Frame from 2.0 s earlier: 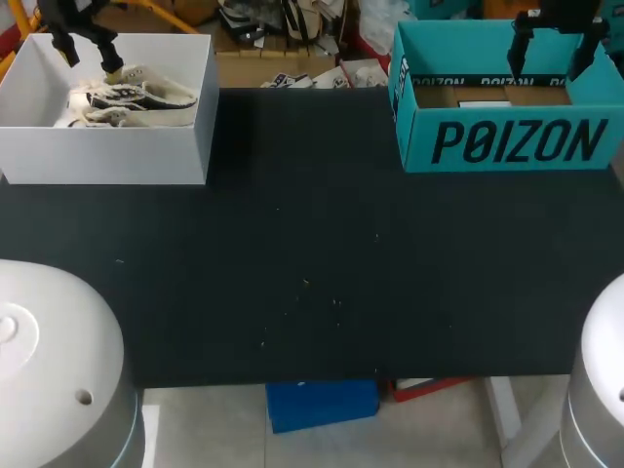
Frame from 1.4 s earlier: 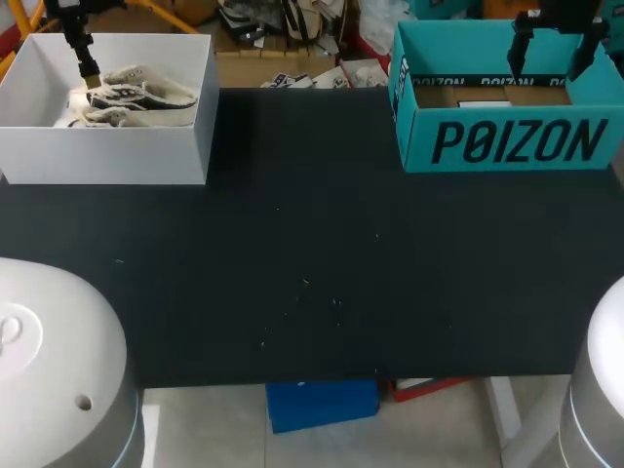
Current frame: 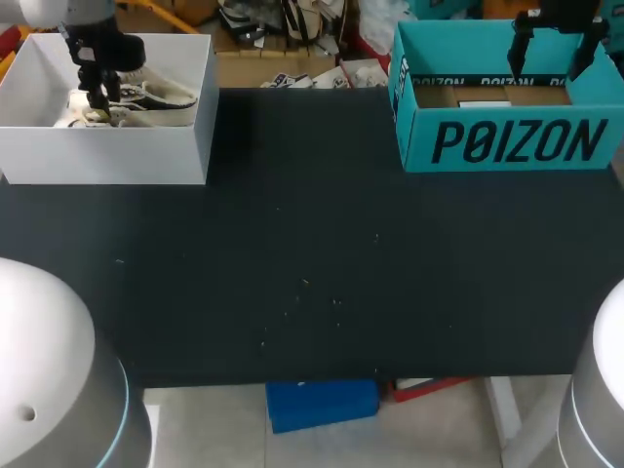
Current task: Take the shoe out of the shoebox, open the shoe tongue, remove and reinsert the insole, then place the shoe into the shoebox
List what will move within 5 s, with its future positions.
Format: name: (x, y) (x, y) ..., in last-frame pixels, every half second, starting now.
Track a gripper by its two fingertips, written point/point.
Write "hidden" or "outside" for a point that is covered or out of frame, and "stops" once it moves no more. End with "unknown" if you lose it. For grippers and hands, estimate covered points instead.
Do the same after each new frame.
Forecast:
black and white canvas shoe: (123, 130) (123, 130) (123, 130) (123, 130) (117, 103) (110, 76) (116, 56) (174, 76) (246, 147) (275, 199) (287, 232)
robot's left gripper: (114, 105)/(106, 118) (126, 107)/(119, 119) (129, 117)/(123, 128) (128, 130)/(126, 135) (123, 118)/(122, 119) (111, 83)/(110, 84) (120, 37)/(120, 38) (181, 62)/(181, 62) (253, 135)/(253, 136) (281, 188)/(281, 189) (296, 219)/(296, 220)

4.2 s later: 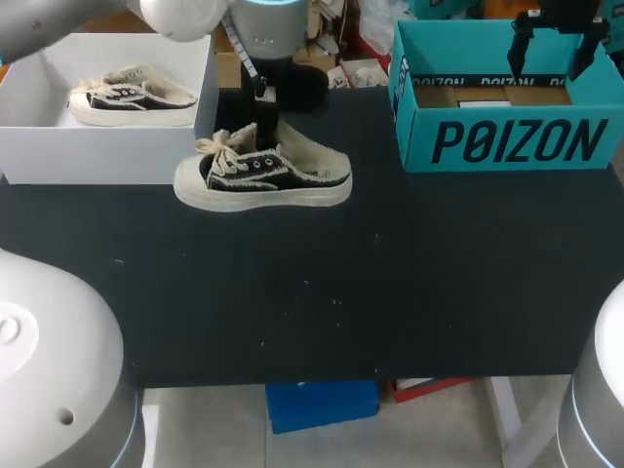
black and white canvas shoe: (263, 173) (283, 217) (291, 242) (290, 247) stops
robot's left gripper: (268, 157)/(268, 158) (288, 202)/(288, 203) (296, 227)/(295, 228) (300, 222)/(298, 237) (296, 172)/(290, 204) (252, 164)/(243, 198) (239, 168)/(232, 205) (239, 168)/(232, 205) (233, 167)/(220, 209) (218, 187)/(211, 231) (213, 182)/(206, 225)

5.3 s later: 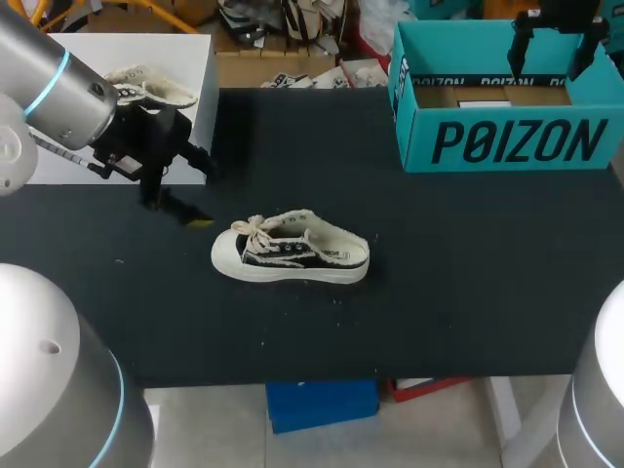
robot's right gripper: (517, 80)/(566, 79) (500, 111)/(543, 94) (500, 126)/(529, 97) (466, 154)/(476, 121) (468, 164)/(475, 129) (439, 190)/(444, 150) (408, 225)/(408, 184) (383, 251)/(382, 209) (357, 264)/(358, 224) (347, 274)/(349, 234) (338, 276)/(341, 238)

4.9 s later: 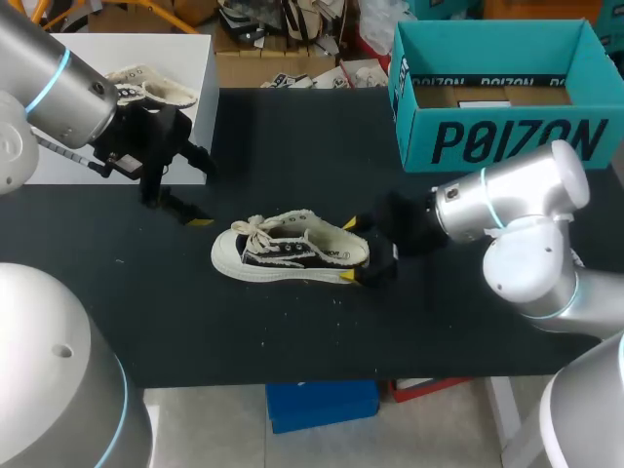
robot's left gripper: (218, 180)/(211, 221) (218, 180)/(211, 221) (222, 184)/(223, 223) (240, 198)/(261, 231) (241, 202)/(267, 230) (247, 209)/(291, 223) (251, 210)/(299, 225) (272, 219)/(320, 234) (274, 222)/(319, 242) (277, 233)/(301, 244) (287, 237)/(288, 238)

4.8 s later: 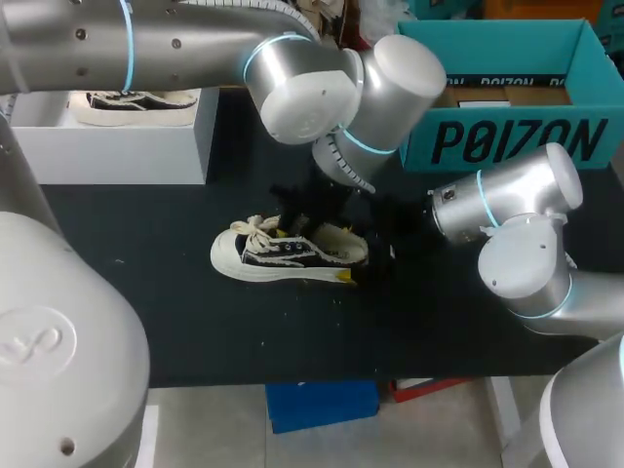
robot's left gripper: (280, 239)/(290, 244) (286, 231)/(287, 231) (271, 215)/(272, 215) (253, 218)/(254, 218) (240, 225)/(241, 225) (220, 225)/(248, 226) (215, 222)/(238, 222) (216, 202)/(257, 207) (265, 187)/(283, 198) (289, 201)/(289, 201) (289, 211)/(289, 211)

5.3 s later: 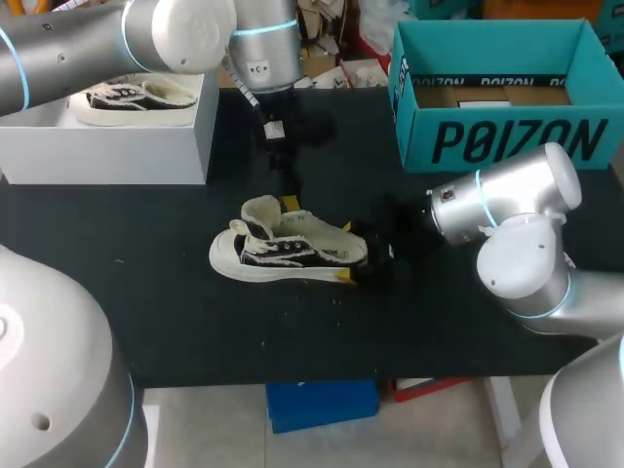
robot's left gripper: (297, 211)/(297, 211) (297, 216)/(297, 216) (297, 213)/(297, 213) (298, 228)/(298, 228) (298, 245)/(298, 245) (299, 258)/(299, 258) (300, 268)/(300, 268) (303, 269)/(302, 270) (302, 261)/(299, 271) (295, 261)/(293, 276) (296, 258)/(295, 262)

